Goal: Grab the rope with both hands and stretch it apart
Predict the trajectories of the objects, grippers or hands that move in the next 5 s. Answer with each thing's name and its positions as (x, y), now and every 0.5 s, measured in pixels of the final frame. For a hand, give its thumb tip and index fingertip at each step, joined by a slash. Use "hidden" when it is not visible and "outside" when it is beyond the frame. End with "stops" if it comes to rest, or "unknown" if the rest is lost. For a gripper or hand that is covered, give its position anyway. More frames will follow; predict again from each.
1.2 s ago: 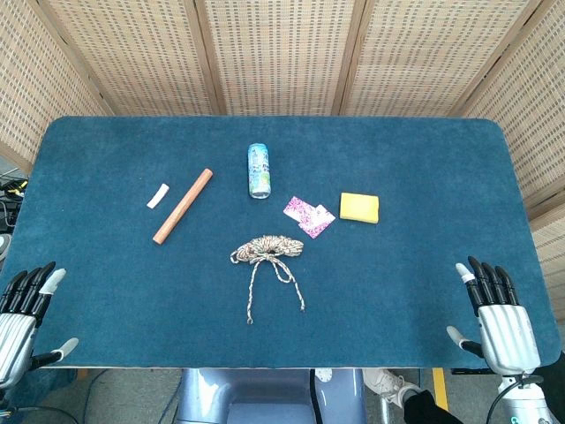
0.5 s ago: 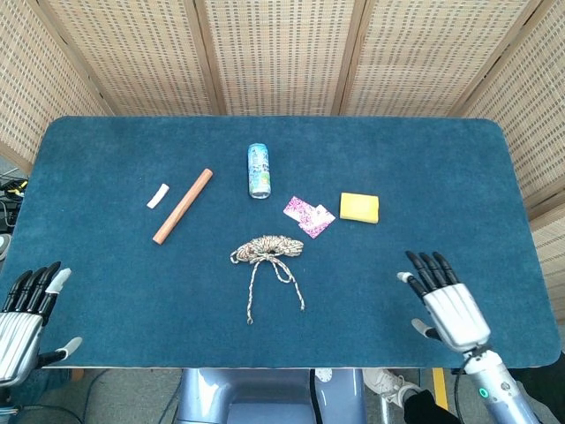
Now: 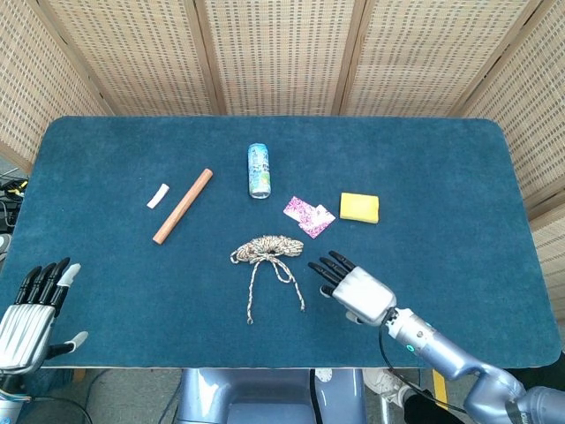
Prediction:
left hand: (87, 333)/(79, 265) (89, 332)/(82, 264) (90, 333)/(85, 265) (90, 332)/(84, 264) (91, 331)/(86, 263) (92, 332)/(87, 264) (102, 323)/(103, 258) (158, 315)/(168, 269) (224, 308)/(245, 285) (248, 309)/(265, 295) (253, 310)/(267, 300)
right hand: (347, 314)/(321, 291) (303, 308)/(297, 297) (296, 305)/(286, 299) (294, 301)/(287, 296) (296, 298)/(290, 293) (298, 295)/(293, 291) (297, 288)/(291, 284) (303, 277)/(296, 272) (310, 266)/(304, 261) (312, 263)/(306, 257) (314, 263)/(308, 258)

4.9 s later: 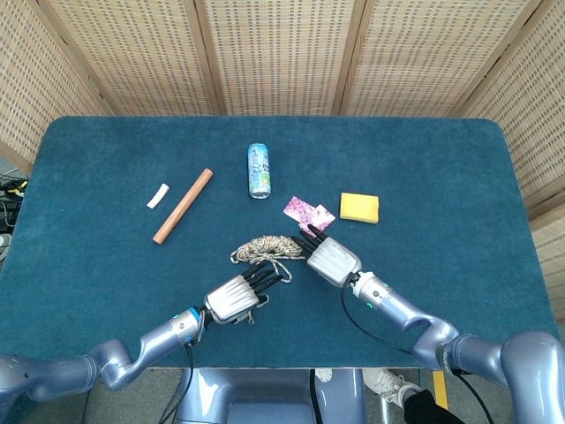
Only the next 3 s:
left hand: (252, 310)/(267, 299) (254, 308)/(266, 301) (255, 307)/(264, 302) (253, 306)/(261, 301) (228, 289)/(235, 284) (174, 258)/(179, 252) (146, 248)/(148, 241)
right hand: (314, 263)/(308, 258) (314, 263)/(308, 259) (315, 264)/(309, 260) (316, 265)/(311, 261) (331, 261)/(326, 256) (362, 252)/(358, 246) (386, 253)/(382, 246)

